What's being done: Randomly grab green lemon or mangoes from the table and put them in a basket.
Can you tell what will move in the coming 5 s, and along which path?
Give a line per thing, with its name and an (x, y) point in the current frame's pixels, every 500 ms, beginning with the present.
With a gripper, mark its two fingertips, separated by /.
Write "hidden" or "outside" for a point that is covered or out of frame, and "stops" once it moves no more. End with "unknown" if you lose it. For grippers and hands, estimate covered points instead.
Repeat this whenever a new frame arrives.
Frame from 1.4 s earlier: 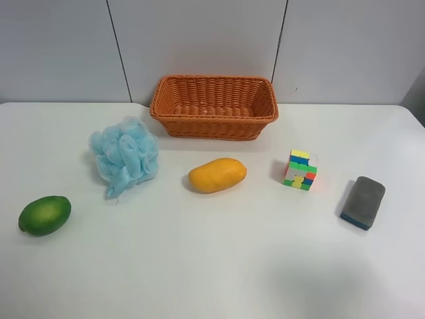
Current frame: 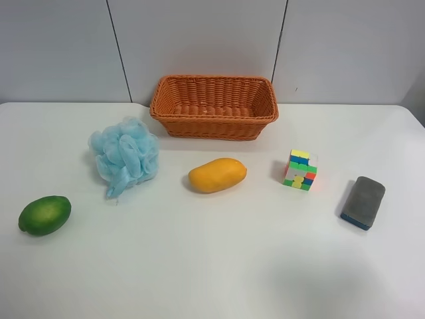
yellow mango: (218, 175) (218, 175) (218, 175) (218, 175) (218, 175) (218, 175) (218, 175) (218, 168) (213, 128) (209, 88) (199, 76)
black robot gripper: outside outside outside (221, 162)/(189, 137) (234, 180)/(205, 152) (230, 194)/(207, 164) (227, 196)/(208, 166) (224, 189)/(208, 161) (219, 148)/(204, 123) (215, 108)/(199, 85) (206, 94)/(192, 74)

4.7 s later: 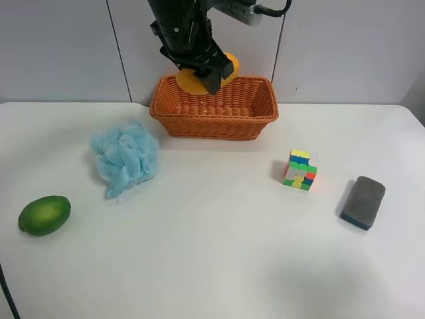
yellow mango: (207, 74) (195, 78) (195, 90) (203, 108) (207, 107) stops
black robot gripper: (213, 94)/(198, 71) (202, 95)/(189, 76) (201, 106)/(189, 87) (200, 97)/(168, 78) (184, 74)/(142, 56) (133, 56)/(83, 41) outside outside outside outside outside

